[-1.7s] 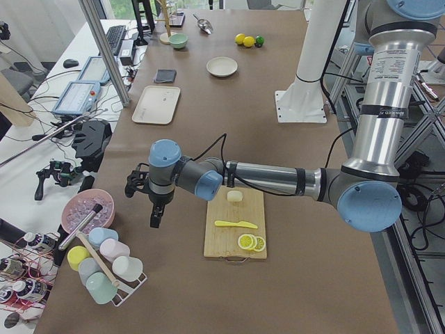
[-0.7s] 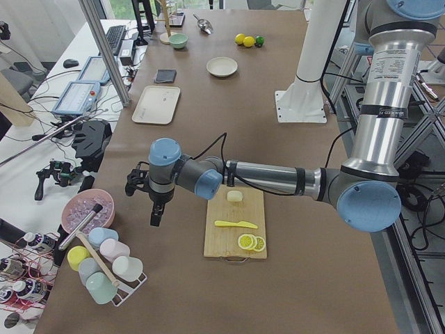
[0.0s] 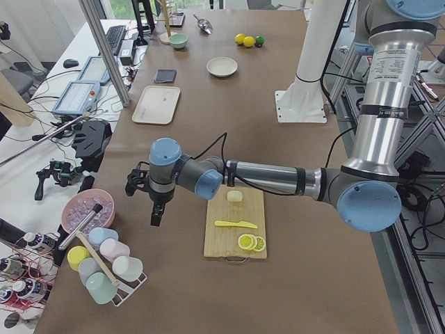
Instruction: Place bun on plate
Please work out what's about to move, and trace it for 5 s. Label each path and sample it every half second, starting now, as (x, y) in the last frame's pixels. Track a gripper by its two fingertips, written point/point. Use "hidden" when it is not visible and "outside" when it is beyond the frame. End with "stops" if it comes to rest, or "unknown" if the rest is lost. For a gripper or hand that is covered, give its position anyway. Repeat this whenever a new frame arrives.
cream round plate: (222, 67) (222, 67) (222, 67) (222, 67) (222, 67) (222, 67) (222, 67) (221, 67) (220, 68) (218, 70) (215, 79)
robot's left gripper: (157, 224)/(163, 203) (157, 225)/(163, 203) (157, 224)/(163, 203) (156, 223)/(163, 201) (156, 223)/(163, 202) (155, 222)/(162, 201) (155, 221)/(161, 200) (154, 219)/(161, 198) (153, 216)/(161, 195) (151, 211)/(159, 190) (150, 200)/(159, 180)
robot's right gripper: (214, 13)/(215, 6) (214, 12)/(215, 6) (215, 11)/(215, 5) (211, 21)/(211, 17) (215, 43)/(215, 38) (223, 61)/(223, 56) (228, 64)/(228, 59) (229, 64)/(228, 62) (227, 62)/(227, 62) (220, 65)/(220, 65) (218, 74)/(219, 73)

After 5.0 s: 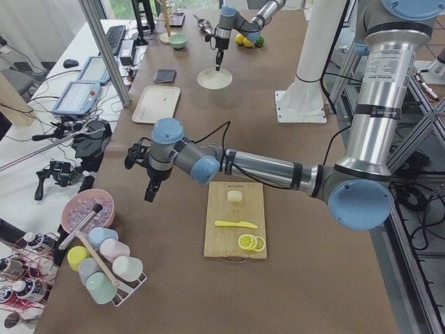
cream round plate: (215, 79) (214, 86) (213, 93) (212, 100) stops
small pale bun: (235, 196) (235, 196) (235, 196) (235, 196) (235, 196) (235, 196) (235, 196) (234, 195) (225, 177) (215, 159) (207, 142)
robot's left gripper: (150, 200)/(159, 180) (158, 187)/(163, 167) (169, 174)/(173, 155) (200, 171)/(201, 153) (220, 192)/(220, 174) (226, 202)/(227, 187) (230, 202)/(231, 187) (232, 201)/(234, 190) (234, 198)/(234, 193) (222, 179)/(222, 176) (205, 139)/(205, 138)
robot's right gripper: (218, 73)/(218, 73) (220, 84)/(220, 83) (217, 90)/(217, 89) (212, 89)/(214, 86) (206, 80)/(209, 76) (204, 79)/(208, 75) stops

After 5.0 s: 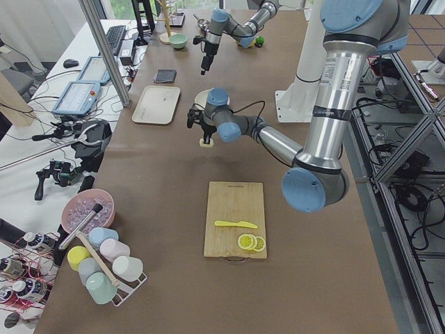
small pale bun: (207, 143) (210, 123) (213, 102) (213, 99) (212, 99) (212, 99) (212, 99) hidden (212, 99) stops
robot's left gripper: (205, 141)/(205, 140) (211, 112)/(211, 111) (213, 100)/(213, 99) (215, 100)/(215, 99) (216, 105)/(215, 95) (210, 108)/(210, 95) (194, 107)/(195, 94) (179, 128)/(182, 114) (161, 178)/(168, 161) (159, 228)/(164, 206) (172, 246)/(176, 222)
robot's right gripper: (203, 77)/(208, 73) (200, 71)/(205, 68) (199, 52)/(203, 49) (200, 40)/(203, 37) (201, 36)/(205, 33) (205, 33)/(207, 30) (213, 26)/(214, 21) (222, 11)/(221, 5) (230, 7)/(229, 0) (229, 9)/(229, 4) (227, 11)/(227, 6)

